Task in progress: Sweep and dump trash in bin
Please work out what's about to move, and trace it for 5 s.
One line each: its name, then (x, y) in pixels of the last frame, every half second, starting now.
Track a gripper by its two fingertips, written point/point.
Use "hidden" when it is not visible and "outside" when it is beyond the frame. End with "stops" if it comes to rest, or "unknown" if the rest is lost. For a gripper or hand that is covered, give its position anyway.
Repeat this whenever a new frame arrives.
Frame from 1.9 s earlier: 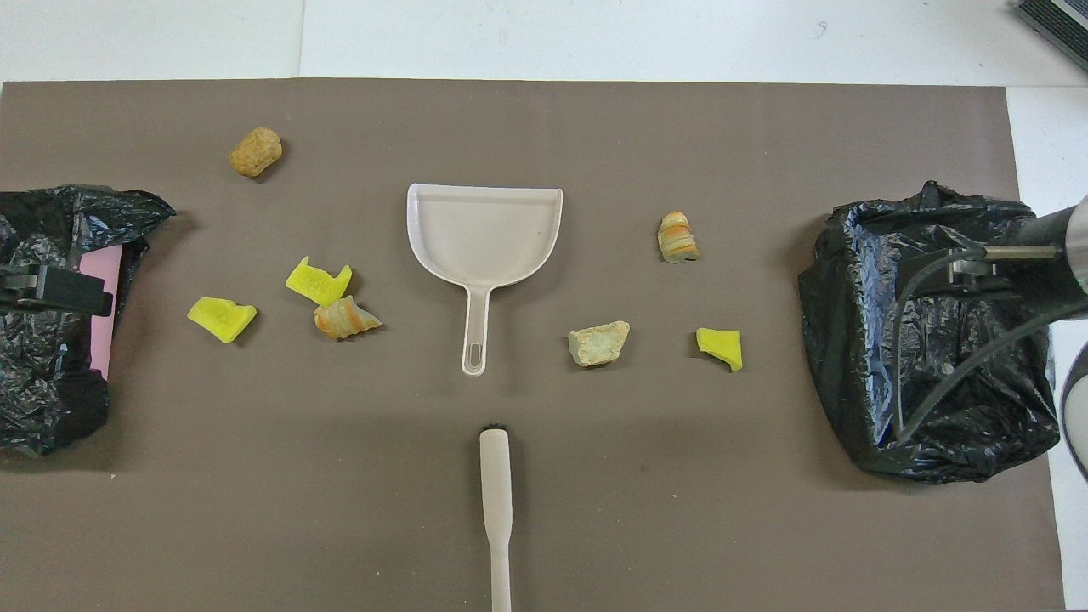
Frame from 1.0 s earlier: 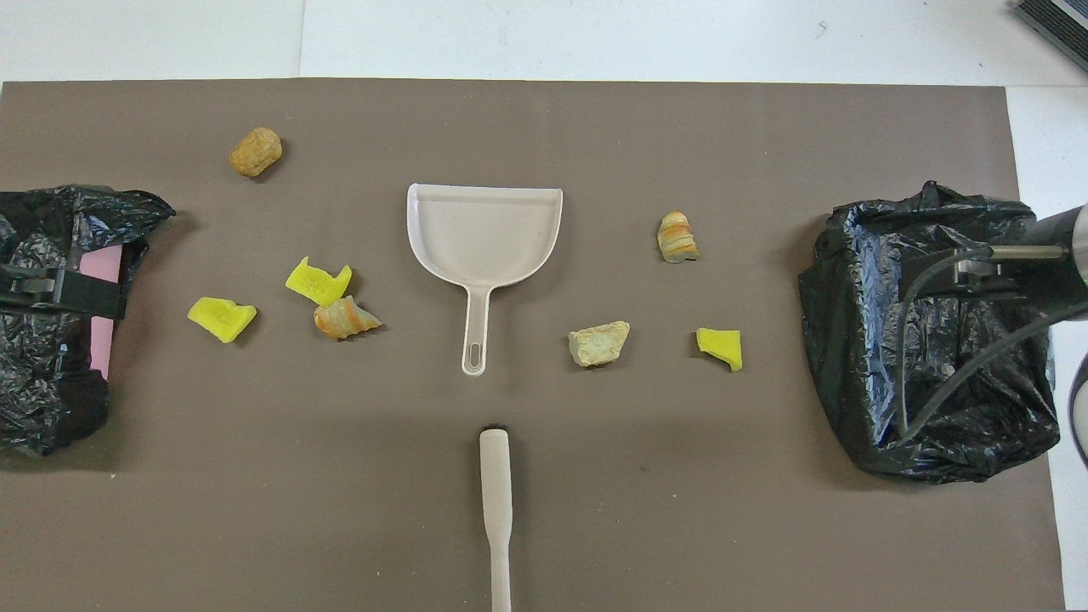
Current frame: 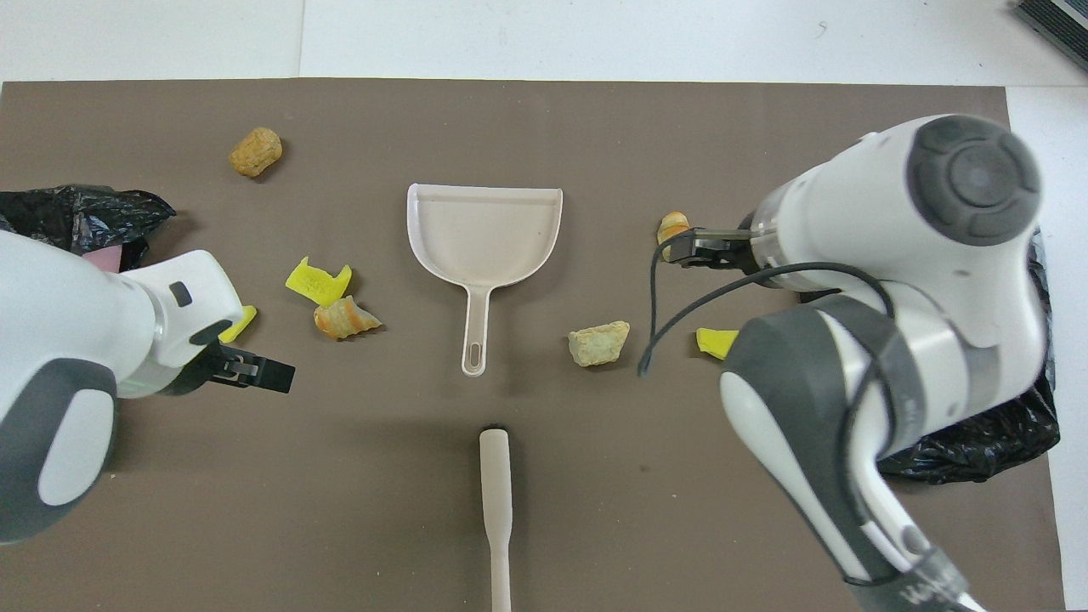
beige dustpan: (484, 255) (484, 255) (484, 255) (484, 255) (484, 255) (484, 249) (484, 223) (490, 226) (501, 255) (514, 298) (514, 321)
beige hand brush: (496, 524) (496, 524) (496, 524) (496, 524) (496, 524) (493, 525) (479, 529) (419, 484) (318, 395) (205, 364) (171, 377)
robot's left gripper: (286, 382)/(213, 367) (342, 440)/(278, 420) (410, 492)/(348, 473) (495, 539)/(430, 522) (533, 558)/(469, 545) (534, 575)/(478, 565) (503, 569)/(486, 566) (450, 518)/(432, 520) (342, 428)/(321, 430) (213, 393)/(193, 396) (179, 419)/(160, 423)
robot's right gripper: (752, 266)/(675, 260) (585, 303)/(520, 298) (530, 301)/(466, 298) (512, 315)/(454, 315) (509, 323)/(457, 323) (492, 335)/(472, 335) (506, 310)/(484, 311) (563, 285)/(544, 296) (600, 290)/(588, 309) (609, 304)/(606, 325) (604, 310)/(603, 330)

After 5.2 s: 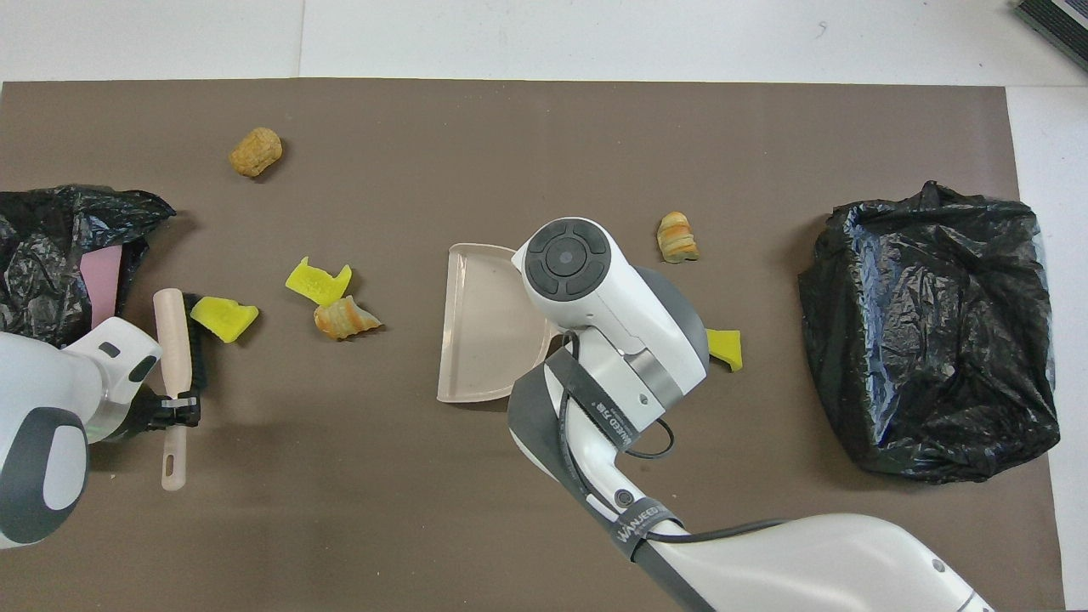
beige hand brush: (175, 384) (222, 371) (266, 361) (335, 361) (416, 357) (283, 284) (200, 225) (191, 183) (219, 195) (289, 252) (362, 315)
yellow sponge chunk: (224, 318) (266, 317) (306, 314) (373, 323) (489, 348) (476, 340) stops
notched yellow sponge piece: (318, 280) (323, 280) (340, 279) (390, 282) (489, 289) (457, 286) (457, 286) (457, 286) (457, 286) (462, 288) (475, 293)
striped croissant piece: (347, 318) (352, 318) (370, 317) (420, 317) (526, 317) stops
brown nugget: (255, 151) (255, 151) (255, 151) (255, 151) (255, 151) (255, 151) (255, 151) (255, 151) (280, 171) (348, 226) (419, 284)
robot's left gripper: (190, 417)/(172, 421) (261, 395)/(243, 397) (355, 396)/(339, 395) (454, 417)/(437, 415) (402, 373)/(385, 372) (291, 328)/(273, 329) (204, 262)/(185, 262) (181, 215)/(164, 210) (205, 228)/(191, 219) (270, 289)/(257, 279) (344, 349)/(332, 340)

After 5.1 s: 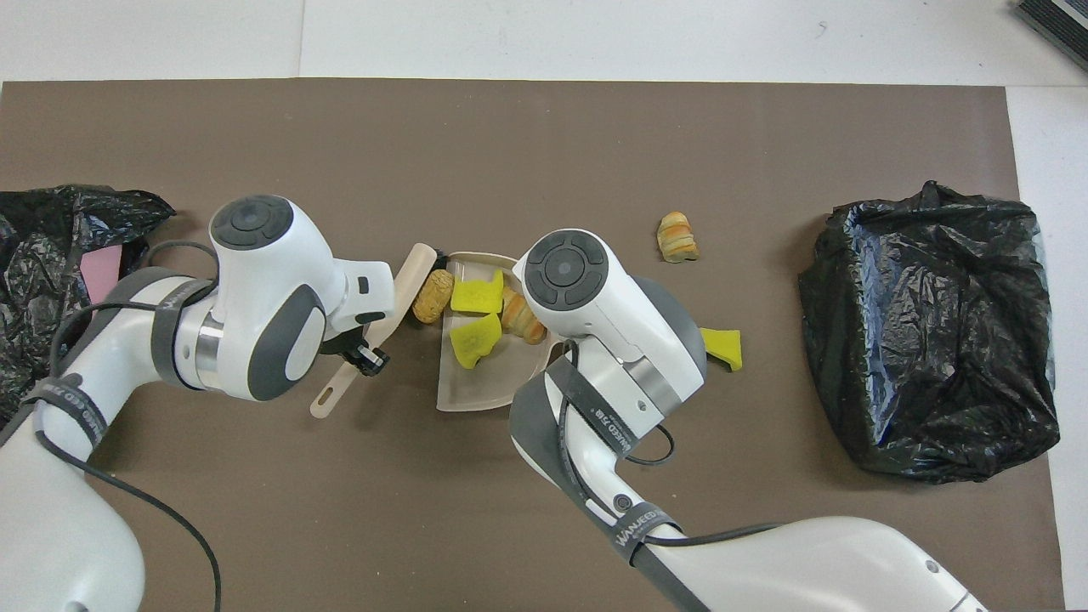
beige dustpan: (508, 332) (508, 332) (508, 332) (508, 332) (508, 332) (508, 332) (524, 320) (585, 292) (708, 273) (853, 270) (942, 294)
beige hand brush: (377, 328) (440, 375) (378, 349) (373, 400) (382, 456) (393, 473) (402, 478) (421, 484) (448, 493) stops
yellow sponge chunk: (476, 340) (506, 365) (520, 349) (520, 348) (520, 348) (520, 348) (535, 337) (596, 310) (720, 293) (865, 291) (954, 315)
notched yellow sponge piece: (478, 294) (510, 316) (507, 303) (507, 303) (507, 303) (507, 303) (521, 289) (580, 258) (703, 234) (848, 229) (937, 255)
striped croissant piece: (524, 316) (535, 313) (529, 304) (529, 304) (529, 304) (529, 304) (543, 290) (604, 256) (733, 232) (883, 226) (975, 251)
brown nugget: (433, 296) (488, 333) (481, 340) (481, 340) (481, 340) (481, 340) (496, 328) (552, 302) (671, 286) (811, 286) (899, 310)
robot's left gripper: (366, 364)/(353, 355) (435, 414)/(420, 407) (381, 388)/(364, 386) (383, 431)/(365, 432) (400, 497)/(382, 499) (416, 510)/(398, 512) (418, 510)/(401, 512) (436, 518)/(418, 520) (471, 528)/(453, 531) stops
robot's right gripper: (601, 322)/(600, 342) (601, 322)/(601, 342) (601, 322)/(601, 342) (601, 322)/(601, 342) (601, 322)/(601, 342) (601, 322)/(601, 342) (605, 318)/(604, 338) (677, 280)/(676, 302) (817, 258)/(817, 283) (1011, 261)/(1012, 287) outside

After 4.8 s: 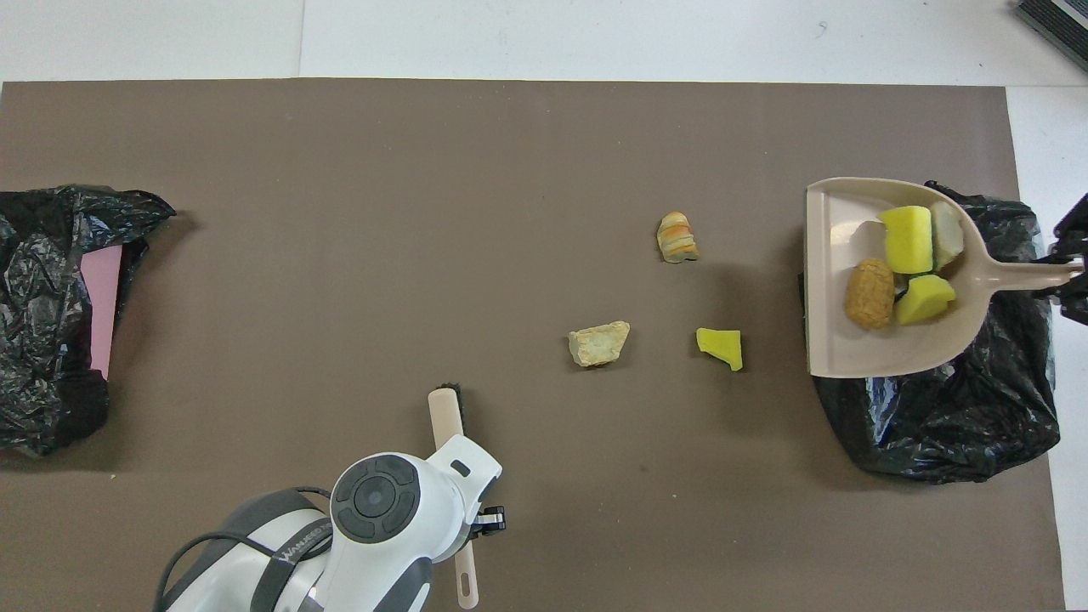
beige dustpan: (913, 277) (992, 323) (1025, 353) (1047, 359) (1065, 367) (1063, 342) (965, 280) (805, 218) (648, 173) (585, 168) (517, 200)
yellow sponge chunk: (925, 299) (1004, 341) (1018, 365) (1027, 364) (973, 376) (960, 382) (959, 382) hidden (959, 382) stops
notched yellow sponge piece: (908, 238) (987, 285) (946, 329) (907, 340) (898, 347) stops
striped croissant piece: (945, 235) (1026, 280) (965, 304) (925, 301) (918, 302) (918, 303) hidden (918, 303) stops
brown nugget: (870, 294) (950, 338) (974, 373) (983, 380) (963, 412) (961, 419) hidden hidden (962, 420) stops
robot's left gripper: (475, 528)/(457, 531) (472, 543)/(455, 546) (479, 493)/(415, 507) (421, 393)/(355, 408) (331, 313)/(263, 327) (226, 284)/(149, 286) (166, 270)/(78, 267) stops
robot's right gripper: outside outside outside outside outside outside outside (953, 257)/(937, 283) (735, 252)/(713, 268) (605, 264)/(582, 268) (503, 289)/(482, 289)

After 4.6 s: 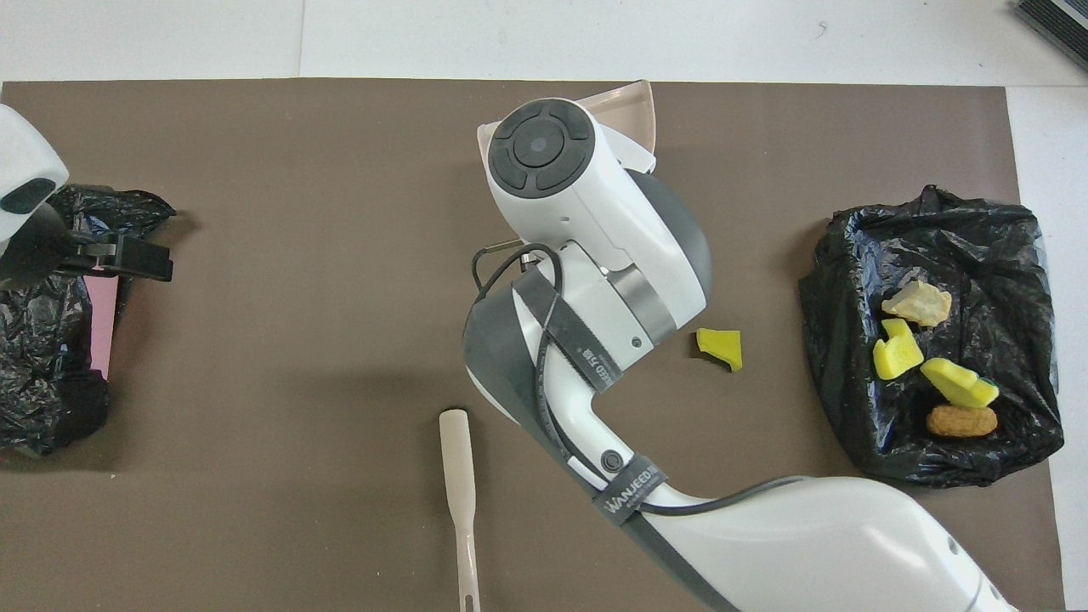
beige dustpan: (575, 172) (502, 207) (461, 231) (463, 239) stops
robot's left gripper: (163, 270)/(75, 267) (163, 270)/(75, 267) (163, 270)/(75, 267) (163, 270)/(75, 267) (170, 268)/(82, 264) (246, 248)/(163, 241) (401, 257)/(331, 255) (451, 276)/(385, 273) (464, 294)/(400, 289) (478, 316)/(426, 310) (456, 318)/(436, 315)
robot's right gripper: (581, 266)/(559, 269) (488, 297)/(467, 297) (470, 314)/(449, 314) (472, 322)/(452, 321) (475, 313)/(433, 312) (478, 395)/(430, 400) (485, 477)/(417, 489) (500, 562)/(434, 580) (500, 591)/(440, 610) (491, 590)/(457, 600) (482, 591)/(463, 596)

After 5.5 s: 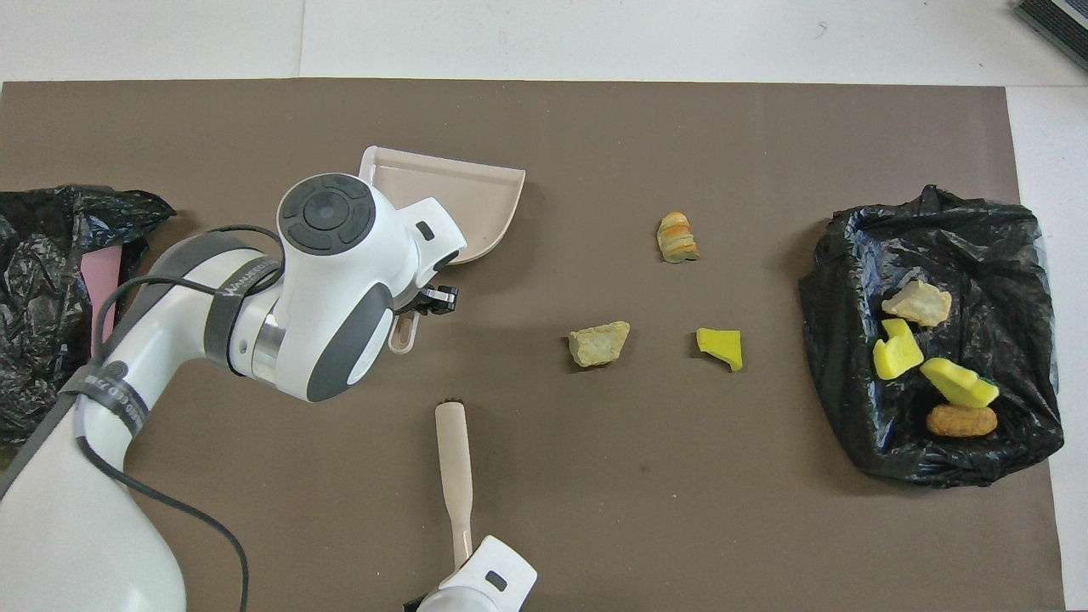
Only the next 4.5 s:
beige dustpan: (433, 228) (369, 209) (323, 228) (310, 266) (330, 314) (364, 345) (403, 343) (434, 341) (445, 337) (447, 330)
beige hand brush: (459, 505) (579, 446) (681, 419) (745, 405) (731, 403) (693, 401) (642, 398) (571, 400) (531, 409) (518, 403)
pale bread piece: (598, 343) (598, 343) (598, 343) (598, 343) (598, 343) (598, 343) (580, 341) (524, 346) (480, 359) (478, 352)
small yellow sponge wedge: (721, 347) (721, 347) (721, 347) (721, 347) (711, 343) (681, 336) (628, 327) (551, 322) (502, 328) (493, 314)
robot's left gripper: (383, 301)/(362, 295) (306, 299)/(285, 290) (241, 310)/(226, 295) (202, 316)/(196, 296) (209, 350)/(208, 328) (277, 368)/(276, 347) (330, 378)/(325, 357) (338, 376)/(333, 356) (358, 368)/(354, 347) (358, 360)/(353, 340)
robot's right gripper: (501, 566)/(480, 568) (617, 535)/(595, 533) (688, 496)/(667, 490) (742, 485)/(722, 477) (718, 472)/(700, 465) (674, 469)/(656, 463) (626, 477)/(608, 473) (560, 476)/(541, 472) (519, 490)/(500, 488) (536, 466)/(517, 466)

